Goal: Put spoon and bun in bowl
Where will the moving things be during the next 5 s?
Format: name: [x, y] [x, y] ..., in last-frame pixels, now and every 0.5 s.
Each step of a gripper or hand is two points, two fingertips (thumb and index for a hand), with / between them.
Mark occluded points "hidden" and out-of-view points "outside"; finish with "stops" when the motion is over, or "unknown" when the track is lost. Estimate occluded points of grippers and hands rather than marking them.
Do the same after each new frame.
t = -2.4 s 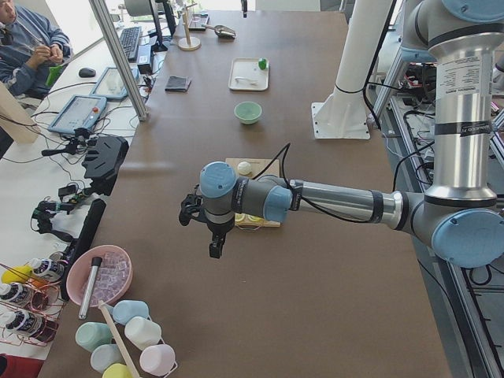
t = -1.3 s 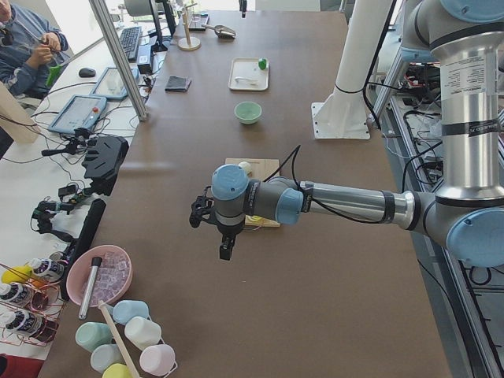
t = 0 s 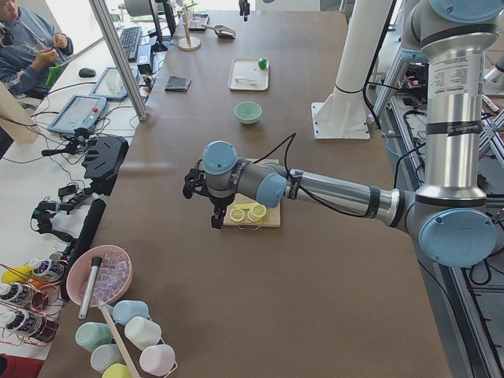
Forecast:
white spoon: [246, 80] [246, 80] [246, 80] [246, 80] [246, 80] [246, 80] [244, 81] [242, 85] [242, 100] [242, 109] [242, 108]
left gripper: [216, 228]/[218, 224] [217, 206]/[219, 202] [218, 195]/[220, 191] [220, 185]/[222, 181] [221, 177]/[223, 173] [222, 178]/[223, 174] [222, 178]/[224, 174] [223, 177]/[224, 174] [222, 176]/[224, 172] [225, 174]/[227, 171] [235, 172]/[236, 169]
right gripper: [246, 21]/[246, 20] [242, 32]/[242, 30] [244, 50]/[244, 47] [246, 68]/[246, 65] [248, 82]/[248, 79] [248, 81]/[248, 78] [246, 81]/[246, 79] [244, 87]/[244, 84] [244, 97]/[245, 95] [243, 98]/[244, 96] [239, 86]/[239, 83]
hand on the left: [52, 49]/[58, 54] [53, 50]/[58, 55] [53, 51]/[58, 56] [53, 52]/[58, 57] [53, 57]/[57, 61] [50, 72]/[54, 77] [49, 83]/[51, 87] stops
hand on the right: [57, 36]/[58, 41] [57, 38]/[58, 42] [58, 40]/[60, 45] [60, 43]/[62, 48] [61, 45]/[64, 50] outside outside outside outside outside outside

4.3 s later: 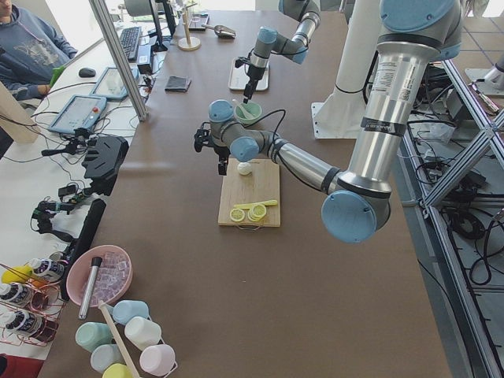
white round bun: [244, 168] [244, 168] [244, 168] [244, 161] [242, 138] [240, 116] [247, 116] hidden hidden [249, 116] [249, 116]
left gripper: [221, 175]/[224, 172] [231, 173]/[232, 170] [240, 171]/[241, 168] [246, 163]/[247, 159] [243, 140]/[244, 136] [241, 117]/[242, 113] [248, 107]/[248, 104] [234, 126]/[233, 123] [216, 154]/[213, 152] [194, 199]/[188, 196] [182, 242]/[175, 239]
right gripper: [245, 103]/[246, 101] [241, 91]/[241, 88] [237, 78]/[237, 76] [233, 67]/[233, 65] [231, 58]/[231, 56] [229, 49]/[229, 47] [228, 44]/[228, 42] [229, 38]/[230, 36] [231, 31]/[232, 29] [236, 21]/[236, 19] [239, 14]/[239, 13]

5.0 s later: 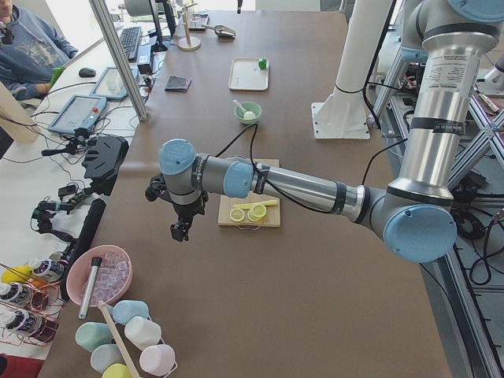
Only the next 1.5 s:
left gripper: [182, 241]/[175, 238] [188, 259]/[181, 255] [194, 276]/[188, 273] [194, 275]/[188, 272]
hand on the left: [48, 84]/[50, 88] [50, 79]/[54, 83] [52, 73]/[57, 78] [52, 73]/[58, 77]

